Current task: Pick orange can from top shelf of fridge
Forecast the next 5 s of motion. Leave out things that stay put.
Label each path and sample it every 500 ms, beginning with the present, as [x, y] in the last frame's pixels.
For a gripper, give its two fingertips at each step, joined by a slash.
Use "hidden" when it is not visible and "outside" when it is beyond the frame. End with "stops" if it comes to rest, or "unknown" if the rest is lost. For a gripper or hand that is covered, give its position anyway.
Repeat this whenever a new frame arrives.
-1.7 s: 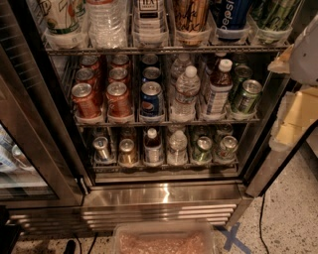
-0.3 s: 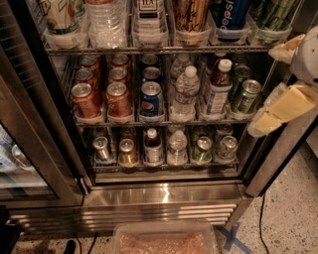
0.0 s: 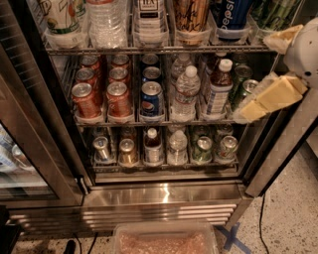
gripper with yellow fingers: [236, 118]/[264, 41] [232, 114]/[263, 37] [213, 110]/[252, 38] [190, 98]/[236, 38] [172, 68]/[216, 29] [173, 70]/[224, 27] [166, 70]/[220, 30] [157, 63]/[216, 24] [152, 51]/[215, 13] [156, 44]/[214, 12] [160, 39]/[217, 9]

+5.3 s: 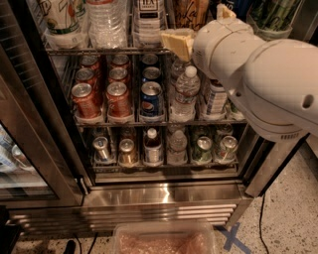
orange LaCroix can: [192, 18] [192, 18] [192, 18] [193, 17] [193, 16] [193, 15] [192, 14] [194, 11] [200, 1] [213, 1] [241, 13]
gripper with yellow fingers: [162, 36]/[220, 6] [165, 26]/[223, 2] [167, 19]/[222, 0] [169, 14]/[219, 0] [172, 11]/[213, 0] [172, 10]/[211, 0] [171, 10]/[210, 0] [174, 8]/[213, 0] [182, 0]/[222, 0] [196, 0]/[236, 0] [223, 7]/[261, 0]

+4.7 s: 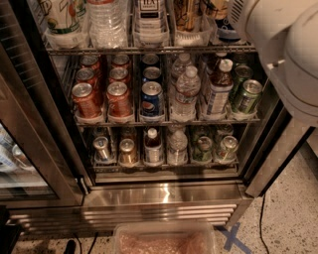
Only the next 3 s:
orange LaCroix can: [218, 1] [253, 19] [263, 17] [261, 6] [251, 4] [229, 18] [190, 51]
gripper with yellow fingers: [201, 0]/[240, 0] [234, 11]/[271, 0] [244, 10]/[279, 0] [243, 2]/[277, 0] [233, 0]/[264, 0] [210, 15]/[235, 8] [170, 59]/[188, 33]

